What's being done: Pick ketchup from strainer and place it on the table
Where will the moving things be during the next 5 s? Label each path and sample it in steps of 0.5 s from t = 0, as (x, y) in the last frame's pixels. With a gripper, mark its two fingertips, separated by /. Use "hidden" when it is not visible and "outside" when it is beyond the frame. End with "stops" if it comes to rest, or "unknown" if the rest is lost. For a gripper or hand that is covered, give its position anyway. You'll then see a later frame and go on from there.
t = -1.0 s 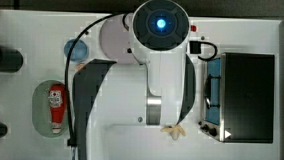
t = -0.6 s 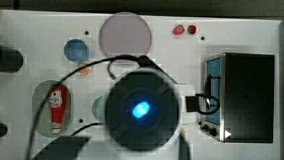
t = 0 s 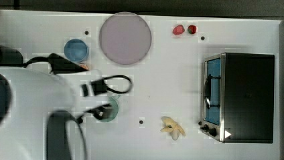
red ketchup bottle: hidden (58, 107) (58, 107) (58, 107) (58, 107) (58, 107) hidden (55, 102) (72, 87) (87, 74) hidden
gripper: (102, 106)/(74, 92) (68, 108)/(42, 102) (47, 111)/(21, 110) (60, 112)/(38, 113) (66, 115)/(46, 114) (66, 109)/(48, 108) (63, 106)/(50, 105) (60, 106)/(45, 104) (53, 96)/(36, 93) (103, 77)/(87, 73) (168, 76)/(153, 69)

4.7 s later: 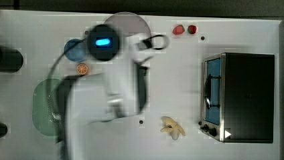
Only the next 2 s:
gripper: (134, 71)/(119, 67) (181, 86)/(167, 79) (173, 91)/(160, 86) (161, 96)/(147, 91) (164, 94)/(146, 87)

